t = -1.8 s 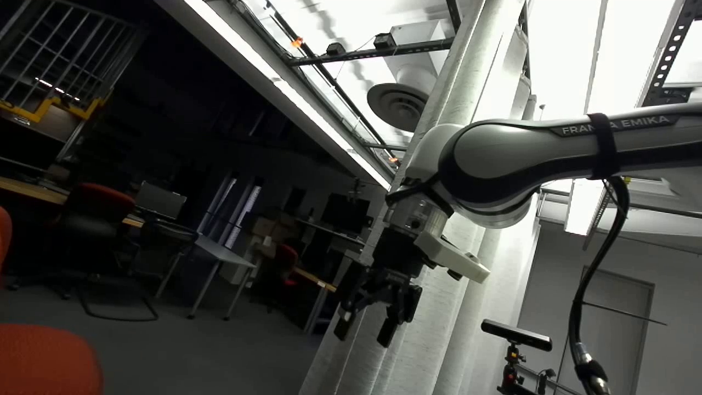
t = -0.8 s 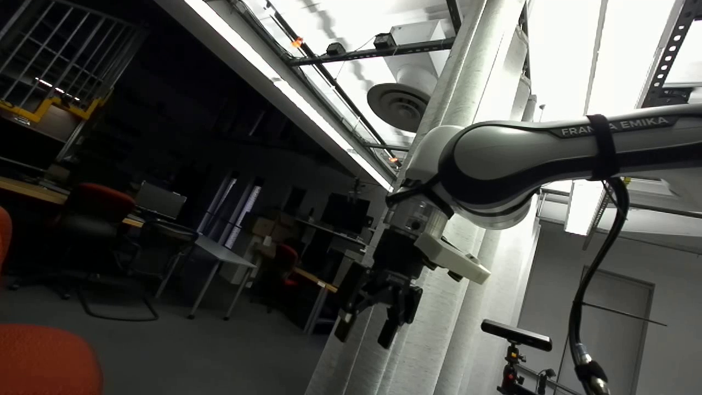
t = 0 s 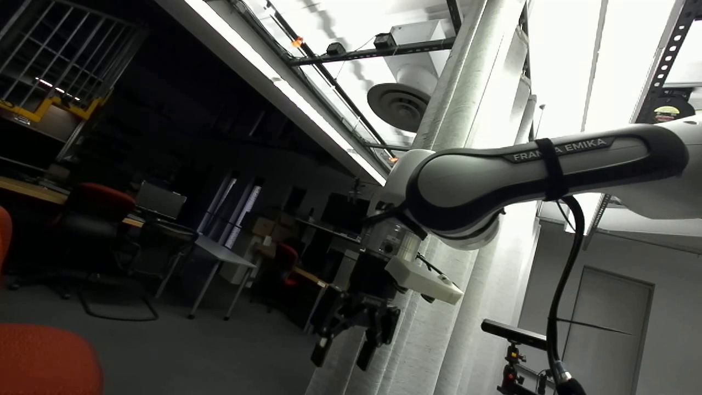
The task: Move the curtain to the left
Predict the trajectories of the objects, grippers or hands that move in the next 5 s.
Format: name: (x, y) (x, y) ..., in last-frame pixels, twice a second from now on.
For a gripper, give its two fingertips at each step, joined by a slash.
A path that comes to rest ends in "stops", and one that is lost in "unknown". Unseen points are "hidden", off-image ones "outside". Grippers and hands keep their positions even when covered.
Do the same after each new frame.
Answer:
gripper: (360, 367)/(318, 364) (363, 364)/(324, 359) (380, 350)/(349, 345) (398, 336)/(370, 330) (399, 335)/(372, 329) (403, 338)/(376, 331) (404, 325)/(378, 317) (398, 305)/(374, 296) (399, 285)/(376, 275) (394, 262)/(373, 248) (393, 234)/(374, 218)

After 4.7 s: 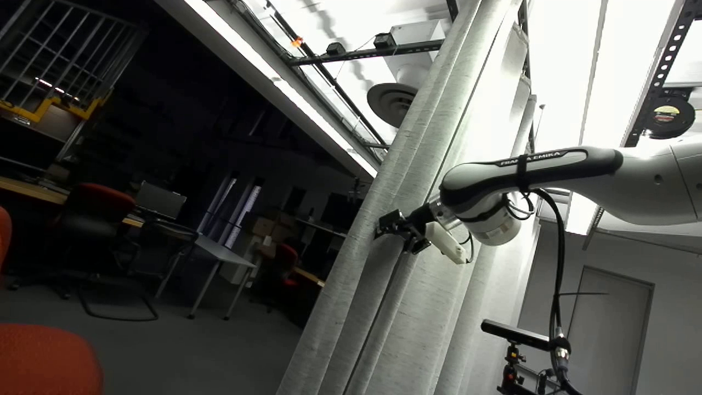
light grey curtain: (441, 225) (438, 225) (436, 225) (434, 225) (423, 224) (387, 222) (326, 213) (278, 201) (266, 196) stops
gripper: (393, 253)/(373, 239) (393, 227)/(375, 210) (393, 218)/(376, 200) (383, 209)/(375, 199) (360, 194)/(359, 193) (324, 146)/(323, 145) (283, 50)/(282, 47) outside outside outside outside

